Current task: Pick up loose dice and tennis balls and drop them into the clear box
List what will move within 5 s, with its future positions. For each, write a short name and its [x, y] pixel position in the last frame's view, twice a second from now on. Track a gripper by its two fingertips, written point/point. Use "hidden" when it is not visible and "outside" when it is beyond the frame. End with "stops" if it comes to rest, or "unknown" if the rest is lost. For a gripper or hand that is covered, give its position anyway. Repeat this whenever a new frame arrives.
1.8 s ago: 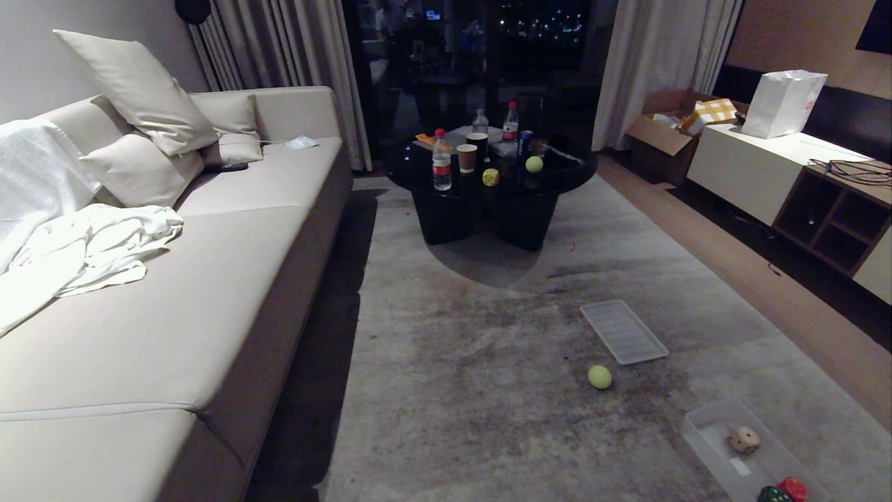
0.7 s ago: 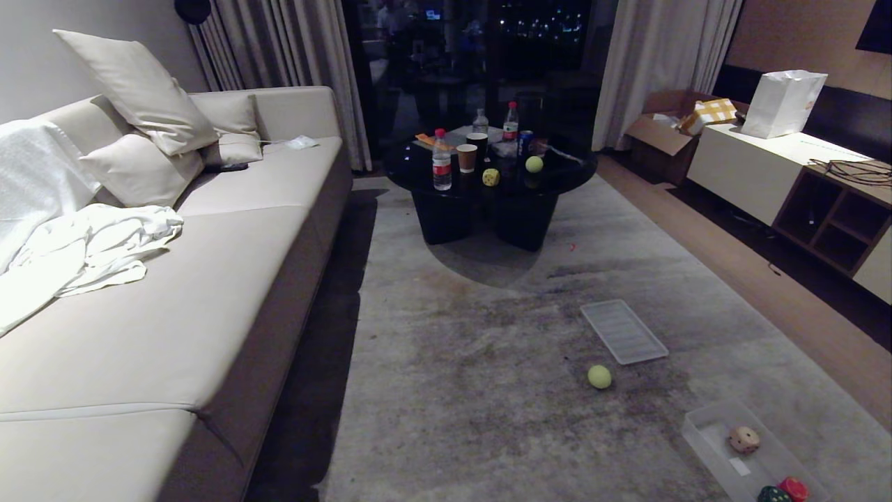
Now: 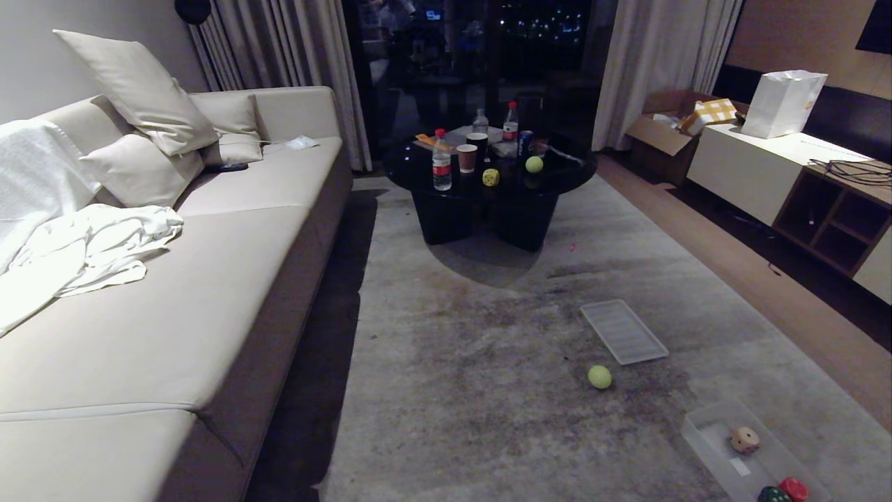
yellow-green tennis ball: [599, 376] [599, 376] [599, 376] [613, 406] [627, 438] [645, 475] [655, 496] [612, 476] [568, 456] [531, 442] [524, 441]

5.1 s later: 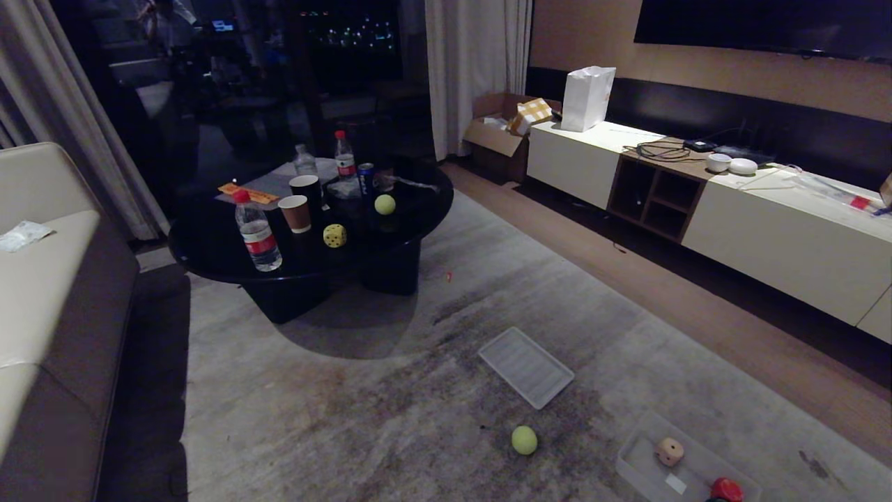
yellow-green tennis ball: [524, 441] [524, 441] [524, 438] [524, 416] [526, 397] [527, 378] [528, 359] [531, 341] [535, 325] [540, 309] [546, 293]

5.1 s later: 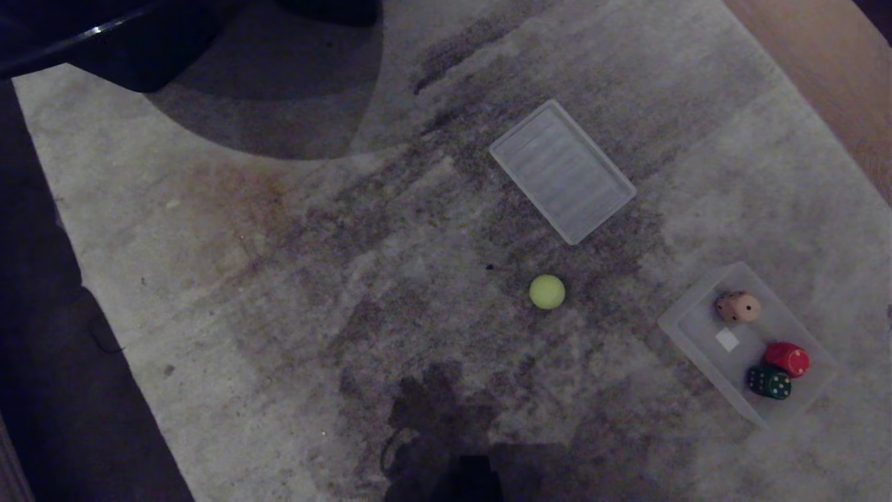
yellow-green tennis ball: [546, 291] [548, 289] [548, 289] [548, 286] [546, 251] [545, 231] stops
robot's right gripper: outside outside outside outside outside outside outside outside [859, 420]/[860, 420] [723, 314]/[724, 314] [632, 258]/[633, 259]

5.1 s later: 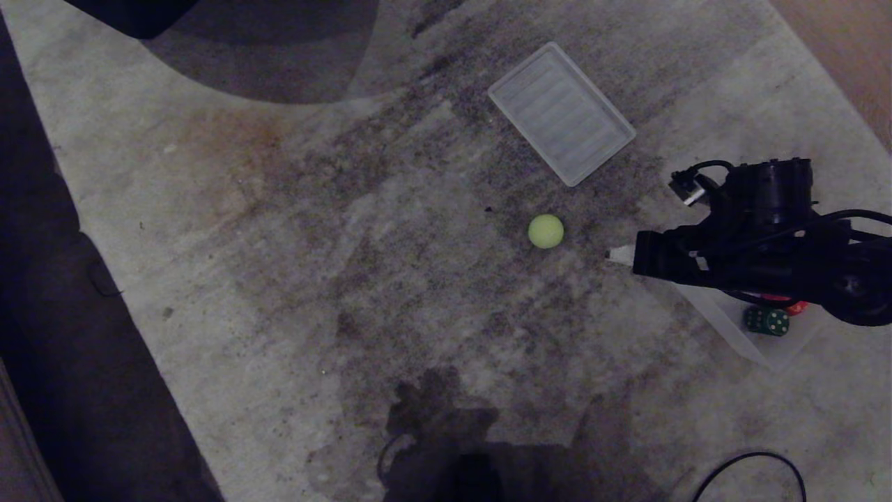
robot's right gripper: [612, 254]/[613, 254] [555, 245]/[582, 244] [536, 230]/[576, 219] [520, 221]/[563, 209] [520, 224]/[555, 215] [525, 228]/[550, 221] [531, 240]/[556, 232] [527, 247]/[564, 233] [531, 253]/[564, 241] [541, 254]/[567, 245] [585, 258]/[616, 246]

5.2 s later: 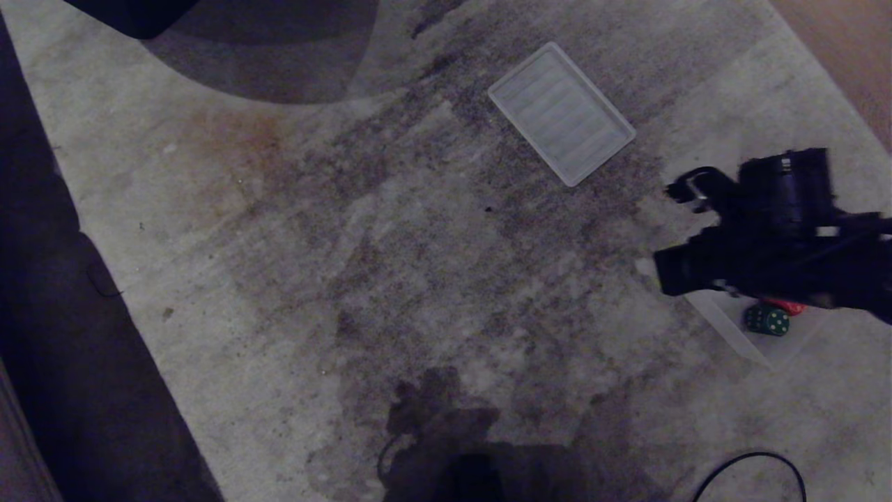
robot's right gripper: [645, 263]/[682, 251] [861, 431]/outside outside outside outside stops

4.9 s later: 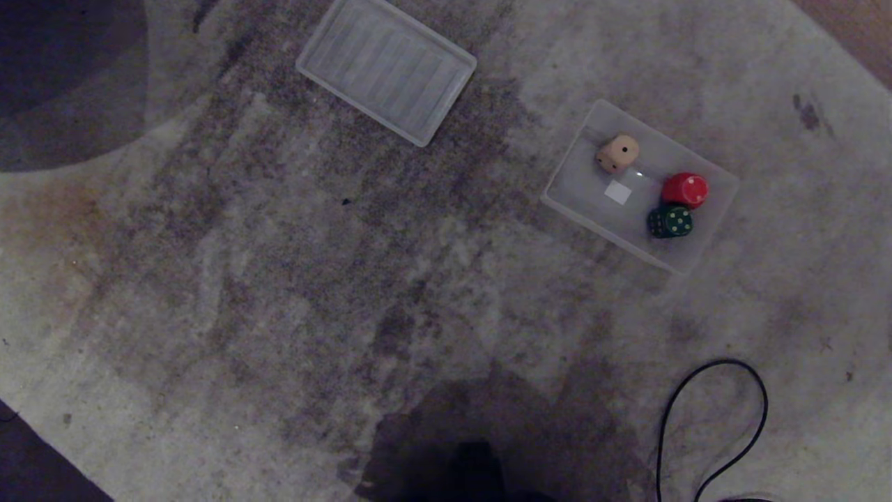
yellow-green tennis ball: hidden hidden hidden hidden [766, 276] [670, 201] [640, 209] stops
robot's right gripper: outside outside outside [870, 380]/outside [718, 224]/[756, 234] [650, 173]/[685, 189] [669, 197]/[722, 211] [776, 297]/[810, 302] [891, 484]/outside outside outside

